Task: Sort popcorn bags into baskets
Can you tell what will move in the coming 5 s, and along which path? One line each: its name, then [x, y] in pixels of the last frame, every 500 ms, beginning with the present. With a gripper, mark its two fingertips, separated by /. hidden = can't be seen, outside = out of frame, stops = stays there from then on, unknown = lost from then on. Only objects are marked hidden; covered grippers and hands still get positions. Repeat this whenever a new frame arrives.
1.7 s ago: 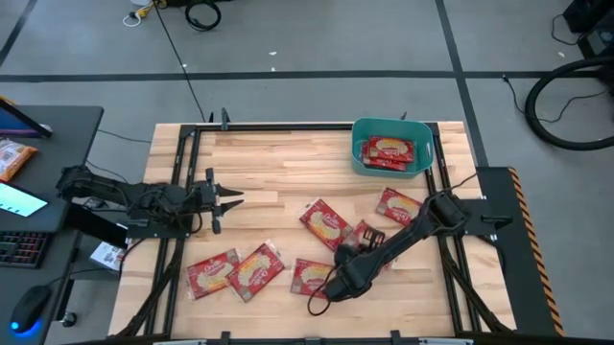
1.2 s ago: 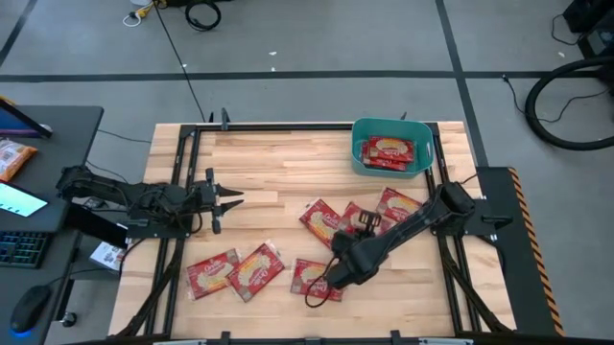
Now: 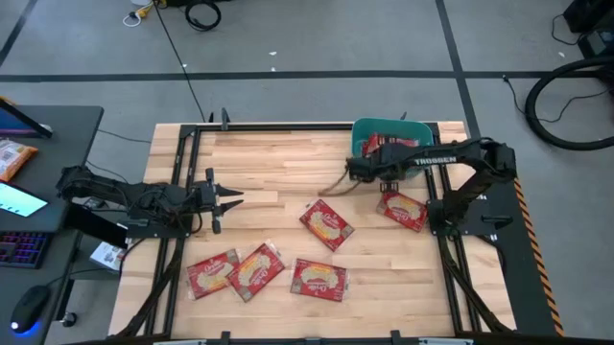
red popcorn bag: [402, 209] [402, 209] [402, 209] [402, 209] [401, 205] [397, 199] [393, 193] [392, 174] [390, 156] [390, 144] [390, 144]
robot's right gripper: [388, 160]/[388, 159] [394, 170]/[397, 161] [384, 197]/[389, 187] [391, 225]/[396, 216] [398, 225]/[404, 214] [399, 222]/[400, 220] [393, 207]/[393, 206] [385, 184]/[385, 183] [385, 159]/[385, 158] [392, 156]/[394, 150] [368, 170]/[373, 162]

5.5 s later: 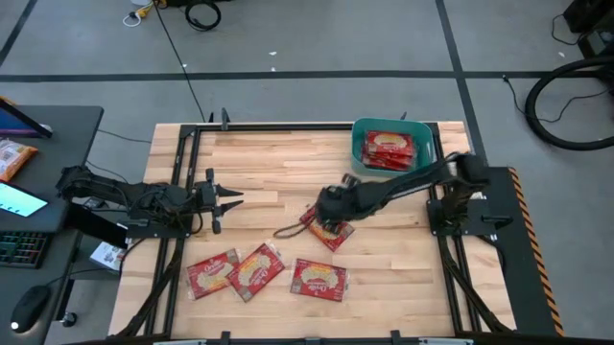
red popcorn bag: [326, 224] [326, 224] [326, 224] [327, 223] [328, 221] [330, 219] [333, 217] [341, 207] [357, 187] [371, 168] [380, 155]
robot's right gripper: [330, 207]/[334, 198] [301, 230]/[304, 221] [312, 236]/[316, 226] [317, 237]/[320, 228] [313, 239]/[317, 229] [324, 234]/[327, 225] [328, 230]/[328, 229] [333, 221]/[333, 221] [348, 206]/[349, 206] [376, 171]/[376, 171] [392, 154]/[392, 153]

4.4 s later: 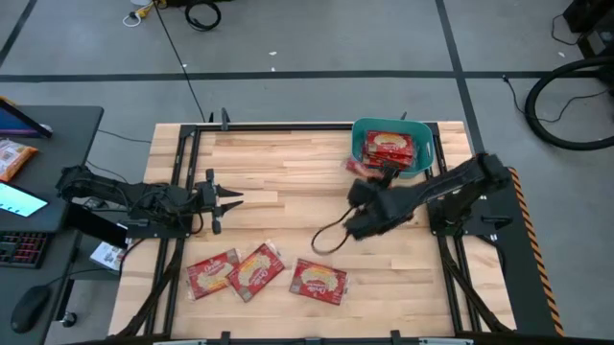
red popcorn bag: [369, 171] [378, 158] [387, 144] stops
red popcorn bag: [319, 282] [319, 282] [319, 282] [319, 282] [319, 282] [319, 282] [329, 267] [342, 249] [352, 234] stops
robot's right gripper: [369, 179]/[369, 179] [395, 156]/[395, 156] [389, 143]/[390, 140] [379, 156]/[383, 148] [333, 218]/[336, 211] [312, 274]/[313, 265] [335, 265]/[336, 257] [358, 228]/[359, 221] [356, 235]/[359, 228] [345, 250]/[347, 243] [347, 254]/[351, 238]

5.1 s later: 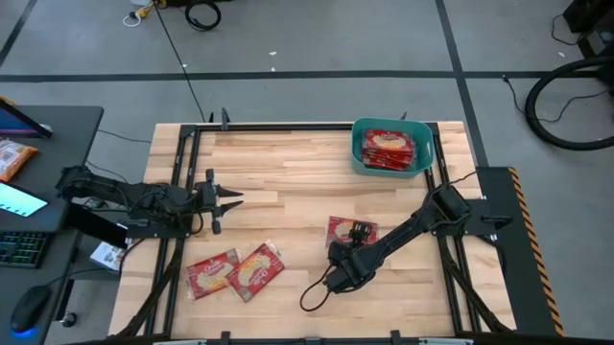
red popcorn bag: [352, 234] [351, 234] [353, 226] [362, 201] [376, 169] [390, 142] stops
robot's left gripper: [244, 195]/[245, 201] [244, 195]/[245, 201] [244, 195]/[245, 201] [244, 195]/[245, 201] [244, 195]/[245, 201] [244, 195]/[245, 201] [244, 195]/[245, 201] [245, 229]/[244, 235] [244, 256]/[240, 262] [237, 271]/[229, 283] [238, 278]/[230, 289]
robot's right gripper: [349, 253]/[354, 237] [352, 248]/[355, 236] [354, 242]/[354, 241] [364, 213]/[364, 212] [383, 176]/[383, 175] [392, 154]/[392, 152] [378, 158]/[382, 150] [343, 187]/[347, 180] [323, 217]/[326, 209] [310, 227]/[313, 219] [306, 225]/[308, 216]

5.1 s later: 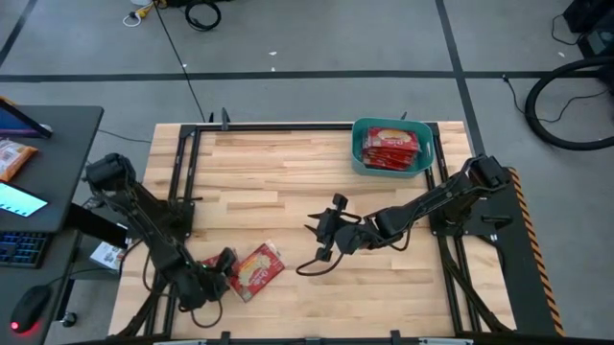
red popcorn bag: [255, 271] [256, 271] [257, 270] [261, 265] [265, 259] [271, 254] [278, 249] [283, 244] [291, 236] [319, 202] [355, 166]
robot's left gripper: [238, 278]/[230, 289] [237, 278]/[229, 288] [236, 280]/[234, 282] [242, 277]/[242, 277] [251, 260]/[251, 261] [257, 251]/[257, 251] [266, 238]/[266, 238] [273, 239]/[273, 240] [268, 238]/[267, 248] [239, 234]/[238, 246] [225, 245]/[223, 257]
robot's right gripper: [305, 225]/[308, 216] [305, 226]/[308, 217] [306, 234]/[308, 225] [295, 248]/[296, 238] [281, 262]/[283, 243] [280, 263]/[282, 242] [280, 262]/[282, 241] [283, 248]/[285, 237] [292, 236]/[292, 235] [320, 207]/[321, 205] [365, 157]/[365, 155]

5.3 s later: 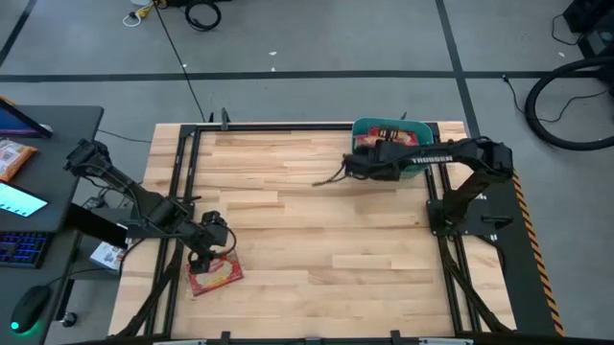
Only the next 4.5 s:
red popcorn bag: [377, 145] [381, 141] [386, 138] [389, 136] stops
red popcorn bag: [214, 272] [214, 272] [214, 272] [221, 271] [237, 268] [254, 265] [264, 264] [264, 263] [263, 260] [284, 252]
robot's left gripper: [225, 247]/[222, 258] [221, 253]/[219, 264] [218, 265]/[214, 276] [200, 271]/[197, 282] [207, 265]/[204, 275] [260, 242]/[259, 252] [257, 263]/[252, 273] [254, 258]/[246, 274] [251, 260]/[249, 263] [268, 255]/[268, 256]
robot's right gripper: [383, 146]/[383, 144] [389, 141]/[390, 136] [393, 145]/[395, 137] [377, 155]/[380, 147] [358, 176]/[362, 168] [328, 208]/[330, 197] [317, 227]/[318, 217] [311, 230]/[312, 220] [307, 241]/[307, 231] [299, 249]/[299, 239]

